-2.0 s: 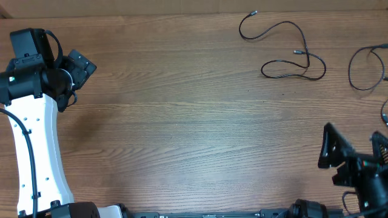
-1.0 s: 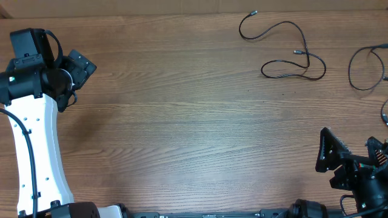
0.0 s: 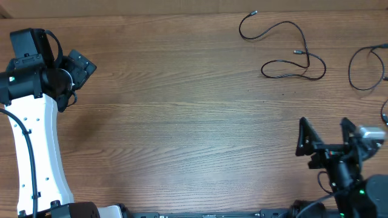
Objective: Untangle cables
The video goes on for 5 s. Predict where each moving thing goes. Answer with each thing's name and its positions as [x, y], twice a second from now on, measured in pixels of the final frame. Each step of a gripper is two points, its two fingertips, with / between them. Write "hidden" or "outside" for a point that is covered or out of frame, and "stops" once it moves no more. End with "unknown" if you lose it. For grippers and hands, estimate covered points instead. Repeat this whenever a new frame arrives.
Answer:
robot's left gripper: [69, 96]/[89, 68] [69, 96]/[89, 68] [69, 96]/[89, 68] [69, 96]/[89, 68] [69, 96]/[89, 68] [69, 96]/[89, 68] [69, 96]/[89, 68] [69, 96]/[89, 68] [69, 96]/[89, 68] [69, 96]/[90, 68] [79, 97]/[103, 71]
robot's right gripper: [303, 118]/[341, 119] [290, 120]/[323, 118] [284, 121]/[316, 119] [281, 122]/[311, 121] [284, 121]/[315, 121] stops

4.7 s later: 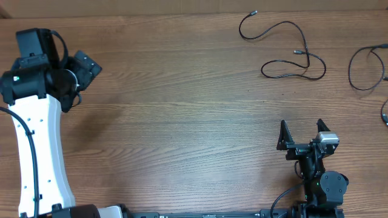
robot's left gripper: [74, 96]/[95, 69] [81, 105]/[108, 80] [88, 140]/[113, 118] [96, 162]/[120, 147] [99, 170]/[124, 157] [99, 169]/[124, 155] [99, 169]/[124, 155] [96, 145]/[124, 138] [104, 126]/[134, 125] [109, 125]/[140, 126] [109, 126]/[142, 129]

